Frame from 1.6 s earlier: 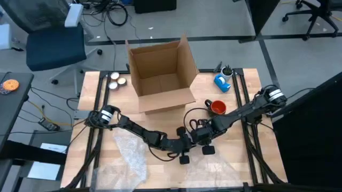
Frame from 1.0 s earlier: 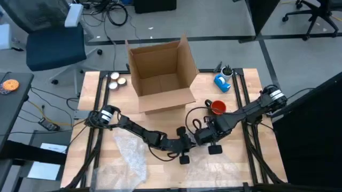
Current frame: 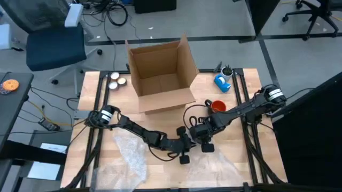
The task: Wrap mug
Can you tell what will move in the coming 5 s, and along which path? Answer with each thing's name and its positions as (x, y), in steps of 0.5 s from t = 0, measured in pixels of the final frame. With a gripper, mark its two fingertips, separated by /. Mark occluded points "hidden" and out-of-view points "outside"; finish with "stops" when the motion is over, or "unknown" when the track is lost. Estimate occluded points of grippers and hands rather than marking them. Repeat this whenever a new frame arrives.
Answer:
clear bubble wrap sheet: (208, 161) (209, 161) (209, 161) (209, 161) (207, 161) (205, 161) (204, 161) (206, 161) (204, 160) (199, 159) (199, 159)

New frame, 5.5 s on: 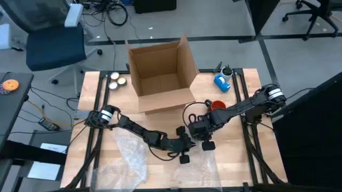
left gripper: (196, 145)/(196, 143) (196, 145)/(196, 143) (195, 146)/(195, 144) (193, 150)/(193, 147) (191, 153)/(191, 149) (190, 154)/(190, 150) (190, 154)/(190, 150) (190, 154)/(190, 150) (189, 154)/(189, 149) (189, 154)/(189, 149) (182, 154)/(181, 150)
right gripper: (193, 133)/(193, 129) (193, 132)/(193, 128) (197, 135)/(196, 131) (205, 146)/(203, 141) (213, 157)/(211, 151) (211, 159)/(210, 153) (208, 157)/(209, 152) (222, 163)/(221, 158) (207, 161)/(207, 157) (201, 161)/(201, 158) (198, 162)/(197, 159)

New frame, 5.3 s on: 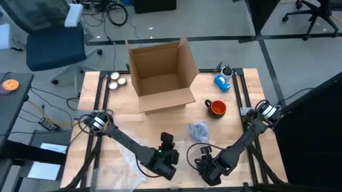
clear bubble wrap sheet: (194, 156) (194, 156) (195, 157) (196, 157) (196, 157) (196, 155) (196, 153) (195, 150) (193, 147) (192, 143) (192, 141)
left gripper: (177, 155)/(176, 151) (175, 155)/(174, 152) (180, 162)/(180, 160) (183, 165)/(182, 163) (184, 167)/(183, 164) (183, 165)/(183, 163) (183, 163)/(182, 161) (182, 162)/(181, 160) (180, 162)/(179, 160) (181, 161)/(180, 158) (189, 156)/(189, 154)
right gripper: (196, 163)/(195, 159) (204, 171)/(204, 168) (207, 176)/(206, 172) (208, 178)/(208, 174) (209, 181)/(208, 177) (210, 174)/(209, 170) (210, 166)/(209, 163) (208, 157)/(207, 153) (202, 143)/(201, 139) (196, 132)/(196, 128) (194, 132)/(194, 128)

